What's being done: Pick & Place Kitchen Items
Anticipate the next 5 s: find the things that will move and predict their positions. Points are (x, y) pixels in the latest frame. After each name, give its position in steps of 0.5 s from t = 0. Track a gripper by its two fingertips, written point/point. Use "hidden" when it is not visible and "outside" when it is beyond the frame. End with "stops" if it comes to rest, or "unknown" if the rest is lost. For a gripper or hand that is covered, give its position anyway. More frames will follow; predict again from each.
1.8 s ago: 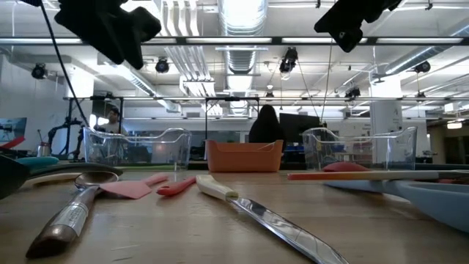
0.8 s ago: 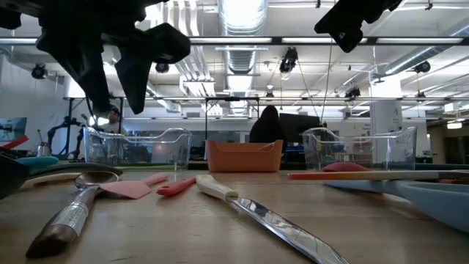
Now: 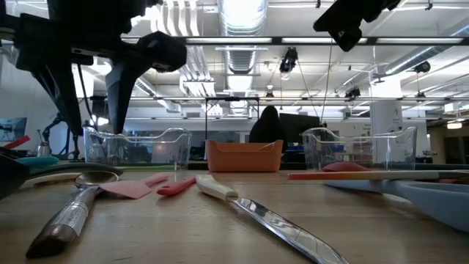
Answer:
spoon with brown wooden handle: (75, 211) (75, 211) (72, 211) (70, 212) (71, 212) (85, 211) (99, 211) (135, 155) (178, 88) (219, 32) (254, 18)
robot's left gripper: (118, 131)/(81, 133) (124, 139)/(89, 140) (119, 149)/(78, 151) (103, 178)/(66, 182) (96, 206)/(57, 211) (91, 214)/(81, 215) (106, 200)/(98, 201) (107, 191)/(99, 192) (151, 112)/(145, 112) (242, 7)/(240, 6) outside

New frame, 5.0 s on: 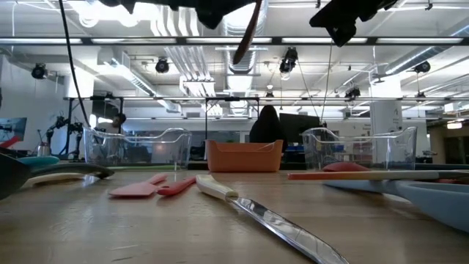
spoon with brown wooden handle: (254, 18) (252, 25) (251, 26) (251, 25) (252, 26) (254, 30) (270, 31) (306, 35) (336, 49) (343, 65) (348, 80)
robot's left gripper: outside (256, 12)/(256, 10) (257, 9)/(257, 6) (257, 8)/(257, 6) (257, 8)/(257, 6) (257, 16)/(257, 9) (256, 39)/(257, 20) (247, 63)/(247, 45) (225, 65)/(225, 48) (206, 63)/(205, 45) (204, 66)/(203, 48)
robot's right gripper: (310, 22)/(310, 22) outside outside outside outside (241, 2)/(241, 3) (249, 9)/(249, 9) (293, 18)/(293, 18) (324, 50)/(324, 50) (327, 69)/(328, 69) (334, 100)/(334, 100)

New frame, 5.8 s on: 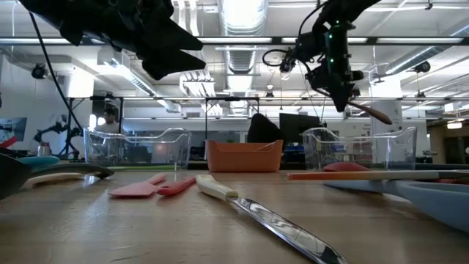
spoon with brown wooden handle: (355, 106) (355, 104) (345, 113) (337, 130) (341, 141) (345, 132) (357, 132) (362, 134) (365, 138) (368, 143) (370, 148)
robot's right gripper: (341, 111)/(341, 111) (342, 108)/(342, 108) (323, 111)/(324, 111) (322, 123)/(323, 123) (325, 135)/(325, 134) (330, 123)/(331, 123) (343, 125)/(344, 125) (348, 127)/(349, 126) (348, 132)/(349, 132) (350, 138)/(351, 138) (353, 150)/(353, 149)

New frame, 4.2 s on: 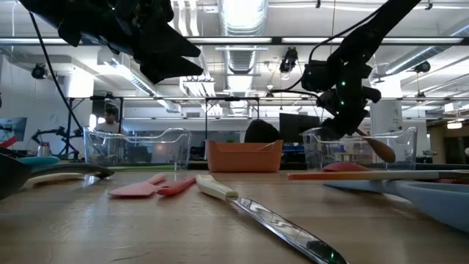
spoon with brown wooden handle: (366, 139) (369, 146) (371, 151) (372, 155) (372, 155) (372, 159) (372, 162) stops
robot's right gripper: (350, 134)/(351, 134) (351, 144)/(352, 143) (352, 154)/(353, 153) (350, 160)/(350, 159) (349, 162)/(350, 162) (348, 163)/(350, 161) (347, 163)/(350, 159) (345, 164)/(352, 158) (344, 164)/(352, 156) (343, 165)/(353, 153) (343, 160)/(349, 151)

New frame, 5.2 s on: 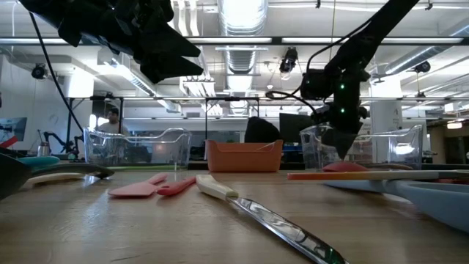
robot's left gripper: (202, 72)/(200, 55) (202, 72)/(200, 55) (202, 72)/(200, 55) (202, 72)/(200, 55) (202, 72)/(200, 56) (202, 72)/(200, 56) (200, 77)/(198, 61) (199, 77)/(197, 62) (198, 80)/(196, 64) (198, 81)/(195, 66) (196, 84)/(193, 70)
robot's right gripper: (342, 158)/(347, 149) (340, 139)/(345, 133) (336, 93)/(337, 93) (327, 62)/(327, 62) (323, 27)/(323, 27) (338, 2)/(338, 2) (414, 1)/(414, 1) outside outside outside outside

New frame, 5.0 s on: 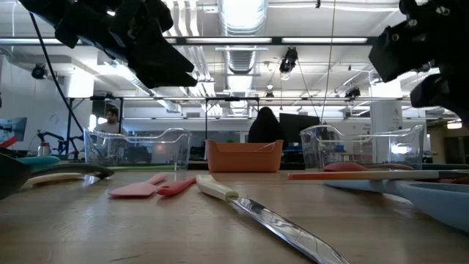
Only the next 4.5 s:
slim dark gray utensil: (456, 174) (456, 177) (456, 177) (454, 162) (451, 144) (449, 125) (387, 81) (348, 75) (320, 80) (290, 88)
robot's right gripper: outside outside outside outside outside outside (399, 87)/(397, 87) (348, 83)/(348, 83) (338, 87)/(339, 87) (312, 93)/(312, 92)

